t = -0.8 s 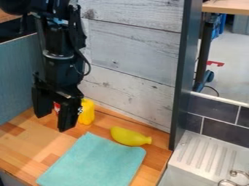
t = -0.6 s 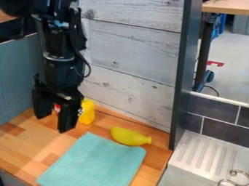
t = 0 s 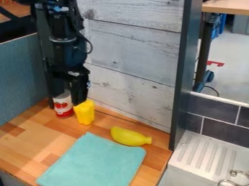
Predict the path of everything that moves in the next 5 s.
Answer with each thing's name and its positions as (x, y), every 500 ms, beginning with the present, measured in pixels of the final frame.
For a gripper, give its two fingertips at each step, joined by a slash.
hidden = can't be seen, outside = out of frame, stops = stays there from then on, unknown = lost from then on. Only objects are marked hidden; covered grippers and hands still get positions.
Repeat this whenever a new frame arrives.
yellow bell pepper: (84, 112) (84, 112) (84, 112) (84, 112) (85, 112) (87, 112) (82, 111) (65, 111) (36, 121) (7, 131) (0, 139)
black robot gripper: (57, 96)/(79, 104) (68, 90)/(88, 97) (71, 93)/(89, 100) (73, 96)/(91, 103) (76, 99)/(89, 104) (79, 101)/(86, 104) (74, 102)/(78, 103) (56, 101)/(60, 102) (31, 109)/(33, 111) (5, 118)/(5, 120) (0, 120)/(0, 127)

